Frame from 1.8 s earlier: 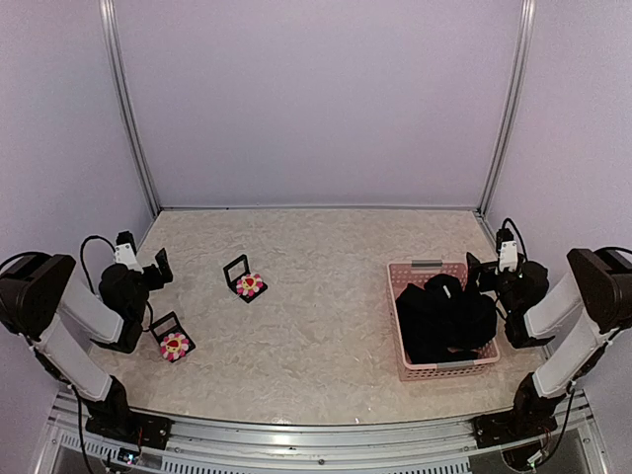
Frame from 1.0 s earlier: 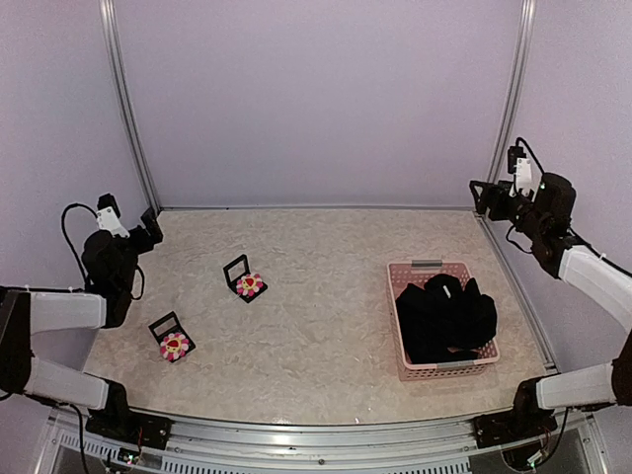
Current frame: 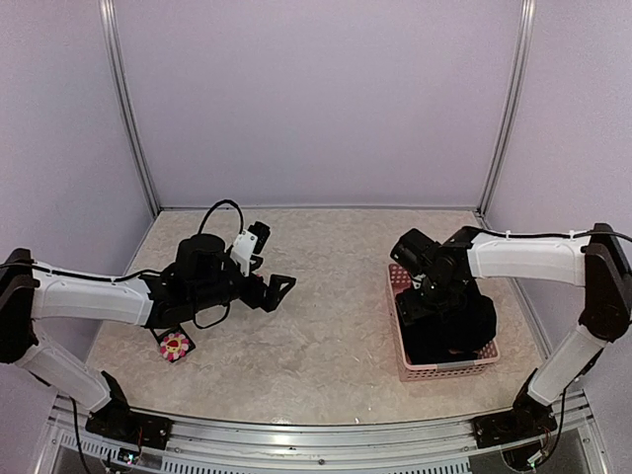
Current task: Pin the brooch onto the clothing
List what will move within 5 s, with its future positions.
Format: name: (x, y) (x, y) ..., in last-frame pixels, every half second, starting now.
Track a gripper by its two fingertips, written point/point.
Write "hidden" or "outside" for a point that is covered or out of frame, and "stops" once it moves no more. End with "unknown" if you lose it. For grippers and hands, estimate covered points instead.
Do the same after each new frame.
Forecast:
black T-shirt: (443, 318) (429, 274) (371, 292) (322, 312) (318, 332) stops
pink plastic basket: (440, 319) (436, 318) (433, 317) (430, 317) (430, 317) (432, 316) (457, 293) (473, 256) (477, 242) stops
flower brooch in black case: hidden (246, 279) (246, 279) (246, 279) (246, 279) (246, 279) (246, 279) (246, 279) (246, 279) (245, 279) (228, 273)
robot's left gripper: (262, 261)/(294, 280) (250, 240)/(282, 258) (227, 213)/(261, 229) (227, 215)/(262, 231) (228, 216)/(262, 233) (231, 225)/(266, 242) (224, 221)/(259, 228) (210, 242)/(241, 245) (213, 259)/(236, 269) (227, 266)/(238, 271) (229, 267)/(232, 268)
robot's right gripper: (405, 318)/(438, 308) (414, 223)/(416, 222) (330, 162)/(333, 161) (325, 267)/(328, 265) (357, 265)/(391, 255) (378, 297)/(395, 293) (411, 277)/(411, 277) (442, 231)/(443, 231) (414, 228)/(442, 224) (383, 246)/(412, 238) (385, 253)/(414, 244)

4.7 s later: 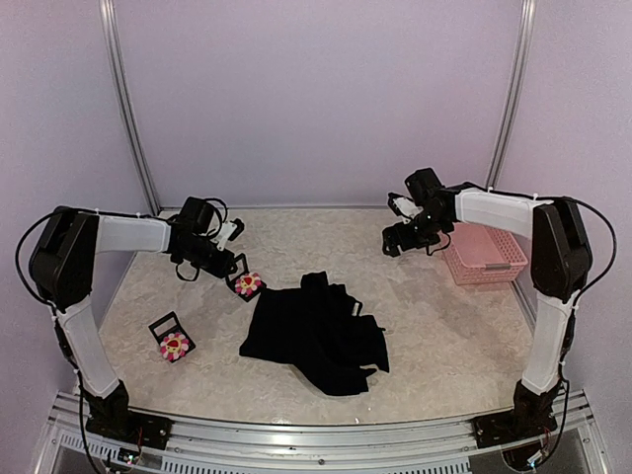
black T-shirt: (318, 332) (318, 332) (318, 332) (318, 332) (318, 332) (318, 332) (318, 332) (318, 332) (318, 332) (323, 309) (335, 221)
flower brooch in black case: (245, 279) (220, 270) (195, 261) (170, 252) (170, 252) (170, 253) (170, 253) (170, 253) (170, 253) hidden (170, 253)
robot's left gripper: (230, 268)/(235, 270) (222, 263)/(224, 264) (176, 246)/(178, 247) (155, 246)/(158, 246) (149, 248)/(166, 247) (179, 220)/(201, 222) (212, 276)/(234, 285) (262, 316)/(281, 331) (296, 313)/(309, 337) (295, 278)/(295, 279) (217, 119)/(217, 120)
robot's right gripper: (384, 251)/(413, 243) (385, 253)/(414, 245) (385, 254)/(414, 244) (389, 250)/(418, 240) (392, 248)/(422, 237) (342, 265)/(365, 242) (312, 301)/(334, 277) (343, 306)/(373, 288) (359, 337)/(374, 327) (390, 261)/(391, 261) (506, 62)/(506, 62)

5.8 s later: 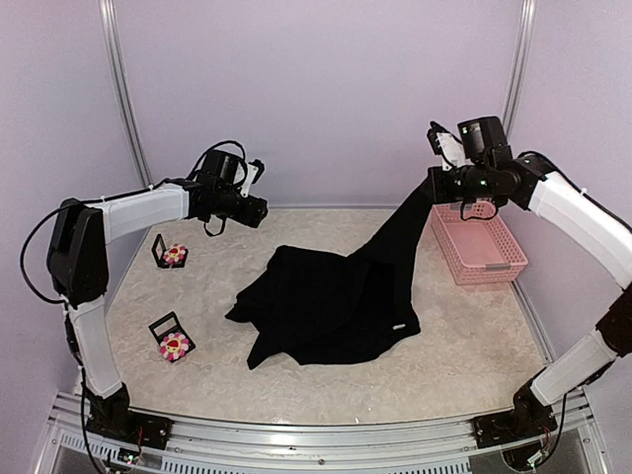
black T-shirt: (339, 297) (339, 301) (339, 301) (350, 274) (361, 246) (365, 238) (337, 315) (335, 307) stops
robot's left gripper: (243, 201)/(267, 211) (273, 303)/(291, 323) (245, 354)/(261, 365) (252, 237)/(253, 237) (143, 80)/(144, 80) (148, 106)/(148, 107) (227, 207)/(228, 208) (229, 235)/(229, 235) (208, 217)/(231, 223) (239, 205)/(269, 219) (335, 349)/(337, 387)
robot's right gripper: (424, 184)/(424, 184) (423, 207)/(423, 207) (421, 211)/(421, 211) (441, 137)/(441, 137) outside (583, 15)/(583, 15) (417, 161)/(417, 161) (405, 180)/(406, 180) (390, 173)/(409, 175) (395, 206)/(421, 205) (441, 328)/(458, 327)

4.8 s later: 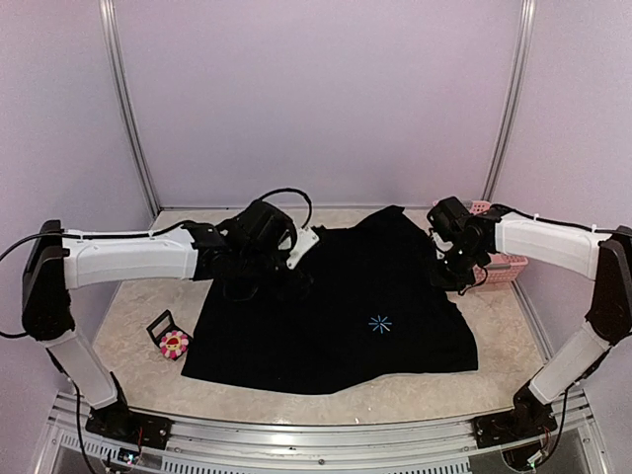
black T-shirt: (333, 304) (333, 304) (325, 297) (316, 291) (311, 286) (311, 286) (311, 286) (311, 286) (321, 293) (336, 306) (334, 310)
robot's left gripper: (298, 268)/(317, 290) (370, 341)/(369, 377) (365, 362)/(365, 362) (347, 269)/(347, 270) (318, 256)/(329, 271) (294, 266)/(313, 283) (277, 315)/(295, 330) (276, 323)/(292, 336) (271, 332)/(283, 342) (274, 347)/(275, 347) (261, 361)/(276, 376)
robot's right gripper: (428, 288)/(439, 288) (447, 347)/(472, 346) (451, 358)/(451, 358) (420, 262)/(421, 262) (401, 243)/(415, 244) (419, 286)/(430, 285) (421, 295)/(428, 294) (417, 289)/(418, 289) (450, 323)/(451, 323) (472, 367)/(472, 367) (460, 334)/(476, 338)

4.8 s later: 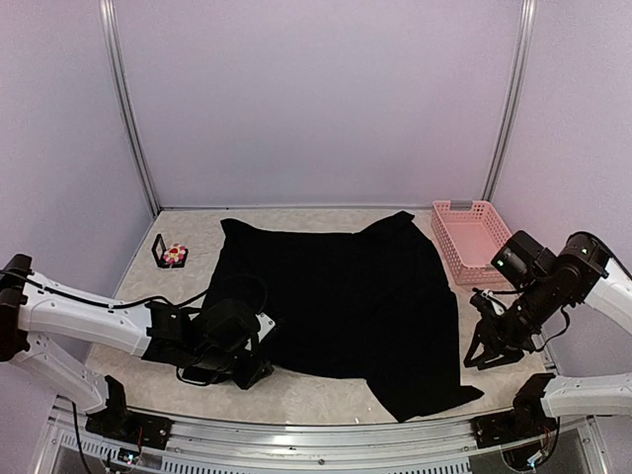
black T-shirt: (336, 309) (332, 311) (332, 311) (330, 320) (330, 321) (330, 321) (330, 318) stops
flower brooch in black case: hidden (171, 336) (171, 336) (156, 338) stops
robot's left gripper: (261, 361)/(271, 370) (252, 300)/(265, 307) (237, 319)/(251, 320) (214, 325)/(229, 325) (217, 302)/(233, 303) (236, 302)/(250, 302) (235, 296)/(249, 295) (237, 282)/(254, 282) (239, 287)/(255, 288) stops
robot's right gripper: (465, 364)/(477, 366) (434, 309)/(435, 309) (432, 357)/(432, 357) (441, 381)/(441, 381) (426, 327)/(426, 327) (417, 275)/(417, 275) (416, 244)/(416, 244) (398, 220)/(402, 222) (380, 220)/(386, 227) (357, 214)/(362, 221) (340, 206)/(348, 216)

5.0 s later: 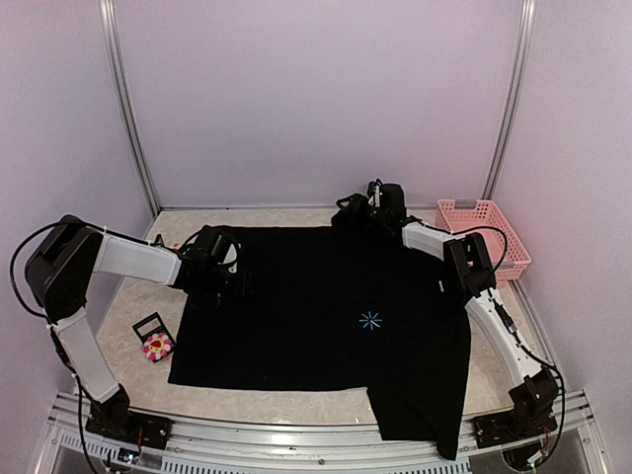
black T-shirt: (329, 315) (329, 315) (329, 315) (332, 320) (335, 343) (335, 343) (335, 342) (335, 341) (335, 339) (336, 334) (336, 313)
robot's left gripper: (240, 290)/(256, 290) (239, 290)/(255, 291) (231, 287)/(247, 287) (226, 316)/(243, 315) (226, 337)/(245, 340) (234, 271)/(251, 269) (235, 289)/(251, 288) (236, 286)/(252, 285) (232, 266)/(248, 264) (239, 264)/(254, 261) (225, 245)/(239, 240)
robot's right gripper: (340, 204)/(349, 215) (340, 173)/(359, 181) (384, 229)/(388, 230) (414, 294)/(414, 294) (433, 321)/(436, 321) (385, 239)/(385, 239) (382, 252)/(382, 252) (378, 208)/(378, 208) (392, 200)/(392, 200) (415, 262)/(416, 262) (390, 229)/(390, 229)

